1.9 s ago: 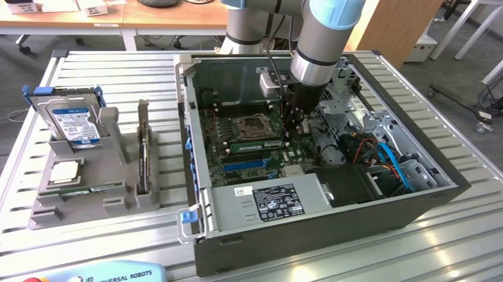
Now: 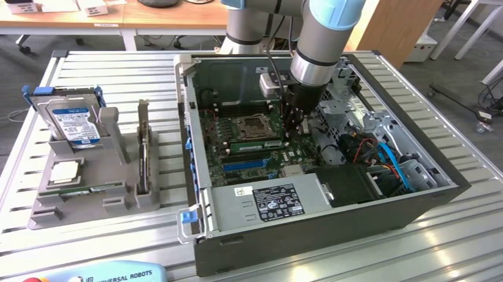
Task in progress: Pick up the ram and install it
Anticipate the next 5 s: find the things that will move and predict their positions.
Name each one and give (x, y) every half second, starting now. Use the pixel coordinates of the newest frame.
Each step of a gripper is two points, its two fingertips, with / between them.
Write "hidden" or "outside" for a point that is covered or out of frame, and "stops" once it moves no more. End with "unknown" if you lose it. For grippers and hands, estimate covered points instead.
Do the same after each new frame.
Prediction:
gripper: (285, 140)/(285, 140) (285, 140)/(285, 140) (285, 140)/(285, 140) (285, 138)/(285, 138) (286, 136)/(286, 136) (287, 135)/(287, 135) (287, 135)/(287, 135) (284, 135)/(284, 135) (279, 135)/(279, 136) (272, 136)/(272, 136) (267, 136)/(267, 136)

